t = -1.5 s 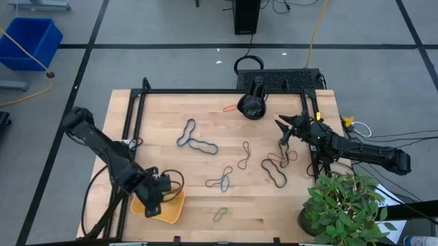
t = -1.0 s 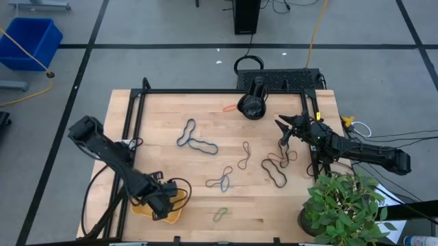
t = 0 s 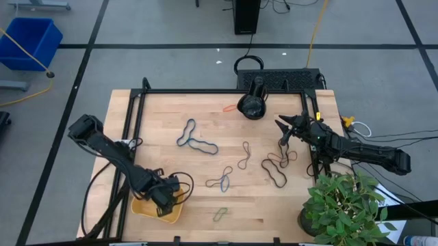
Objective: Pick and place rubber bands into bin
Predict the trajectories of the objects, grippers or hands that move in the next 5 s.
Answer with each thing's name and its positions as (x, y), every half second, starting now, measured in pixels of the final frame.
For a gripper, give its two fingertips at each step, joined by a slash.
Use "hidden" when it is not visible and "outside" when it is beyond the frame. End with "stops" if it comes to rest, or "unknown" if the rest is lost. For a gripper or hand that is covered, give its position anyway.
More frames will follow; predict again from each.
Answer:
wide blue rubber band: (186, 133) (186, 133) (186, 133) hidden hidden hidden hidden (183, 133) (185, 144) (176, 175) (167, 193)
robot's left gripper: (167, 191)/(169, 199) (178, 174)/(182, 183) (183, 145)/(188, 152) (182, 136)/(188, 142) (181, 139)/(185, 144) (183, 143)/(184, 145) (184, 145)/(184, 145) (179, 140)/(180, 140) (181, 145)/(181, 146) (170, 180)/(170, 181) (160, 202)/(160, 203)

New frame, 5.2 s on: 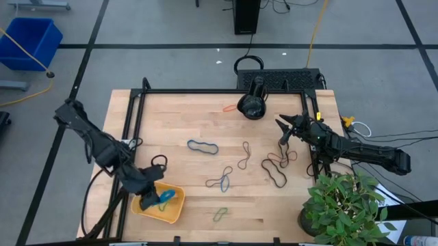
wide blue rubber band: (164, 197) (159, 199) (154, 200) (154, 200) (156, 200) (157, 200) stops
robot's left gripper: (159, 201)/(160, 202) (157, 199)/(157, 200) (162, 197)/(162, 197) (165, 195)/(165, 196) (166, 193)/(167, 196) (164, 193)/(166, 197) (162, 192)/(165, 203) (172, 173)/(176, 183) (188, 165)/(189, 177) (197, 142)/(199, 154) (211, 136)/(212, 147)

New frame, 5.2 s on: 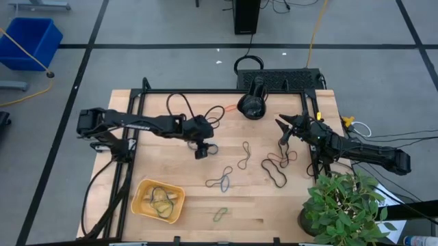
wide blue rubber band: (203, 147) (203, 147) (203, 147) (203, 147) (203, 147) (205, 148) (179, 167) (166, 191) hidden hidden hidden
robot's left gripper: (211, 135)/(213, 145) (213, 136)/(213, 146) (211, 139)/(211, 149) (210, 144)/(211, 149) (209, 146)/(209, 147) (203, 139)/(203, 139) (181, 163)/(181, 163) (164, 186)/(164, 186) (162, 197)/(163, 198) (167, 195)/(168, 197) (167, 196)/(167, 197)

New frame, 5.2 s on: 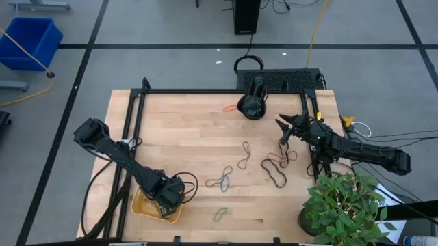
thin black rubber band: (219, 178) (219, 178) (219, 178) (219, 178) (219, 178) (219, 178) (219, 178) (219, 178) (219, 178) (218, 175) (210, 171)
robot's left gripper: (166, 195)/(167, 199) (163, 194)/(166, 203) (186, 175)/(189, 183) (201, 153)/(203, 163) (207, 156)/(208, 166) (214, 164)/(214, 174) (214, 176)/(213, 185) (213, 177)/(213, 186) (213, 180)/(213, 183) (210, 180)/(210, 180) (207, 169)/(207, 169)

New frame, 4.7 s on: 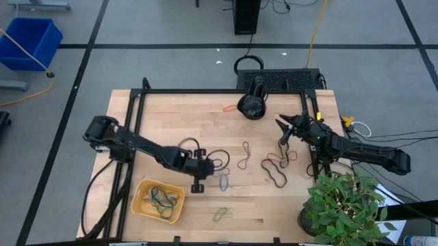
thin black rubber band: (218, 173) (205, 170) (187, 186) (169, 201) (170, 202) (170, 202) (170, 202) hidden hidden (171, 200) (171, 200)
robot's left gripper: (210, 175)/(210, 175) (199, 172)/(199, 172) (167, 194)/(167, 194) (162, 200)/(162, 200) (165, 197)/(165, 199) (165, 195)/(166, 199) (162, 193)/(163, 205) (167, 193)/(169, 202) (211, 178)/(211, 185) (225, 167)/(226, 174) (224, 172)/(225, 179)

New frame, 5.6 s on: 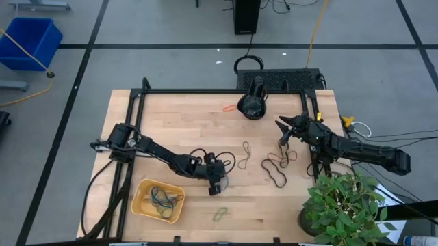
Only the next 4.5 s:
small blue rubber band: (224, 183) (225, 179) (214, 170) (188, 187) (163, 203) hidden hidden hidden hidden hidden
robot's left gripper: (223, 176)/(223, 178) (225, 178)/(225, 178) (214, 169)/(214, 169) (176, 186)/(176, 187) (153, 197)/(153, 197) (156, 199)/(156, 199) (161, 195)/(161, 195) (162, 192)/(163, 196) (157, 192)/(160, 203) (165, 186)/(171, 197)

